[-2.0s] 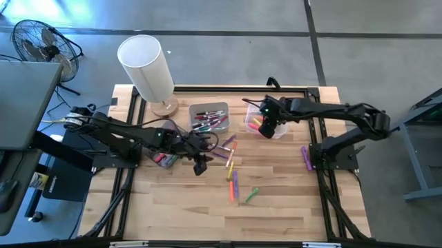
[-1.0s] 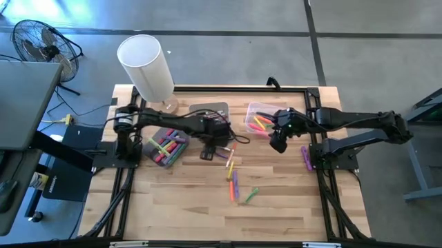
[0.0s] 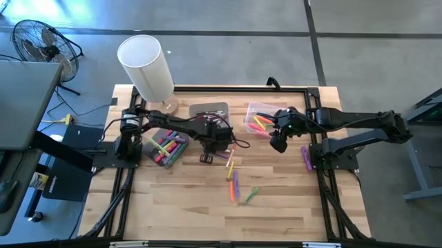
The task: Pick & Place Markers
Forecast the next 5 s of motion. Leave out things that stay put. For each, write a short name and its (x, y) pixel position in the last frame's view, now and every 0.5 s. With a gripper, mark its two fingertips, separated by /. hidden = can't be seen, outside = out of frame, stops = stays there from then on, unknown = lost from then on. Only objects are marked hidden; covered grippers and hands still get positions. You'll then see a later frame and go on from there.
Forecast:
white pen with dark cap: (222, 147) hidden hidden hidden hidden hidden hidden (211, 121) stops
robot's left gripper: (214, 148)/(214, 149) (215, 147)/(215, 148) (221, 122)/(221, 123) (208, 117)/(208, 119) (208, 109)/(208, 114) (225, 134)/(226, 139) (218, 169)/(218, 169) (196, 164)/(196, 164) (190, 166)/(190, 166) stops
robot's right gripper: (269, 134)/(272, 128) (269, 135)/(272, 129) (267, 133)/(270, 127) (265, 126)/(269, 122) (263, 123)/(268, 119) (262, 125)/(267, 121) (262, 131)/(265, 128) (250, 150)/(251, 150) (247, 180)/(247, 179) (252, 197)/(250, 191) (254, 197)/(252, 192)

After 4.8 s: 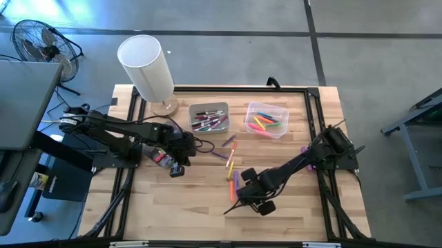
robot's left gripper: (190, 166)/(190, 166) (191, 165)/(191, 165) (192, 165)/(192, 165) (204, 154)/(204, 158) (216, 148)/(216, 156) (220, 155)/(219, 161) (220, 156)/(219, 163) (218, 161)/(218, 162) (220, 156)/(220, 157) (234, 121)/(235, 123) (264, 112)/(264, 113)
robot's right gripper: (254, 199)/(251, 193) (256, 197)/(255, 196) (256, 186)/(256, 185) (263, 134)/(263, 132) (268, 116)/(269, 115) (268, 118)/(271, 112) (271, 119)/(273, 113) (278, 116)/(282, 111) (286, 120)/(290, 115) (273, 146)/(274, 141) (271, 147)/(272, 142)

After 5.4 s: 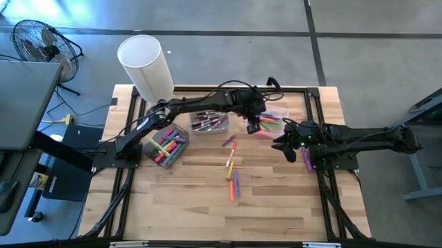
thick lavender highlighter: (236, 185) (236, 185) (236, 185) (236, 185) (236, 185) (236, 185) (236, 185) hidden hidden (256, 143) (254, 141)
robot's left gripper: (260, 114)/(262, 120) (257, 122)/(259, 128) (240, 157)/(240, 158) (214, 163)/(214, 163) (200, 176)/(200, 176) (197, 180)/(197, 180) (196, 181)/(196, 181) (195, 181)/(195, 181) (198, 181)/(198, 181) (220, 162)/(221, 168) (236, 134)/(238, 141)
robot's right gripper: (271, 147)/(272, 142) (270, 146)/(271, 141) (268, 141)/(269, 138) (252, 142)/(252, 142) (242, 166)/(242, 166) (238, 180)/(240, 179) (236, 181)/(240, 179) (238, 181)/(240, 179) (254, 158)/(256, 157) (264, 146)/(265, 145) (248, 135)/(248, 133)

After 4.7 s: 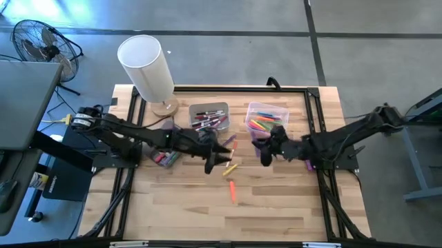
thick lavender highlighter: (256, 143) (253, 139) (250, 135) (248, 132) (223, 126) hidden hidden (171, 153) stops
robot's left gripper: (230, 153)/(231, 160) (242, 132)/(244, 139) (253, 129)/(255, 136) (256, 137)/(257, 139) (231, 129)/(233, 132) (181, 148)/(183, 150) (170, 156)/(174, 159) (167, 157)/(171, 161) (170, 145)/(174, 149) (187, 147)/(187, 148) (185, 155)/(185, 155)
robot's right gripper: (253, 143)/(255, 141) (247, 130)/(247, 128) (247, 128)/(247, 125) (246, 131)/(246, 127) (249, 134)/(250, 128) (250, 135)/(250, 129) (250, 131)/(251, 126) (245, 140)/(247, 136) (232, 154)/(234, 150) (225, 159)/(225, 158) (233, 170)/(233, 169)

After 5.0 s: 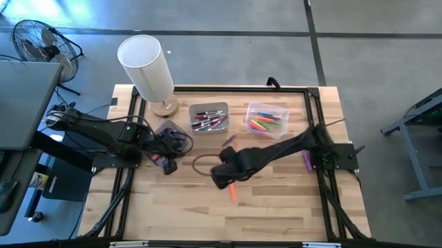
orange marker: (232, 191) (232, 191) (234, 192) (241, 188) hidden hidden hidden hidden (266, 121) stops
robot's left gripper: (185, 154)/(185, 154) (181, 158)/(181, 158) (181, 158)/(181, 158) (181, 157)/(181, 157) (183, 154)/(183, 154) (193, 142)/(193, 142) (209, 134)/(213, 139) (226, 139)/(232, 143) (232, 150)/(237, 154) stops
robot's right gripper: (232, 168)/(232, 168) (232, 186)/(235, 183) (230, 188)/(235, 185) (236, 186)/(237, 185) (258, 168)/(259, 167) (271, 126)/(272, 125) (267, 112)/(267, 111) (265, 117)/(268, 112) stops

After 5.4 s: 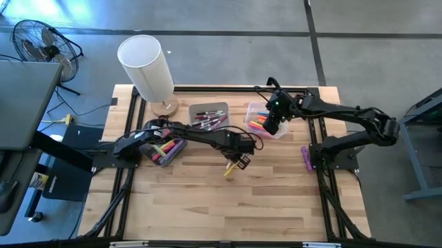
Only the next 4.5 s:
white pen with orange cap: (232, 156) (228, 147) (224, 135) (217, 118) (216, 121) stops
robot's left gripper: (232, 157)/(235, 159) (232, 155)/(232, 156) (228, 135)/(228, 136) (216, 118)/(217, 119) (212, 115)/(216, 120) (226, 147)/(226, 147) (204, 161)/(204, 161) (187, 154)/(187, 154) (180, 153)/(180, 153) (181, 153)/(181, 153)
robot's right gripper: (265, 120)/(269, 115) (265, 121)/(268, 116) (265, 122)/(268, 118) (264, 123)/(268, 119) (263, 122)/(266, 118) (262, 122)/(264, 118) (250, 130)/(250, 129) (226, 162)/(226, 160) (230, 175)/(228, 169) (233, 172)/(231, 169)

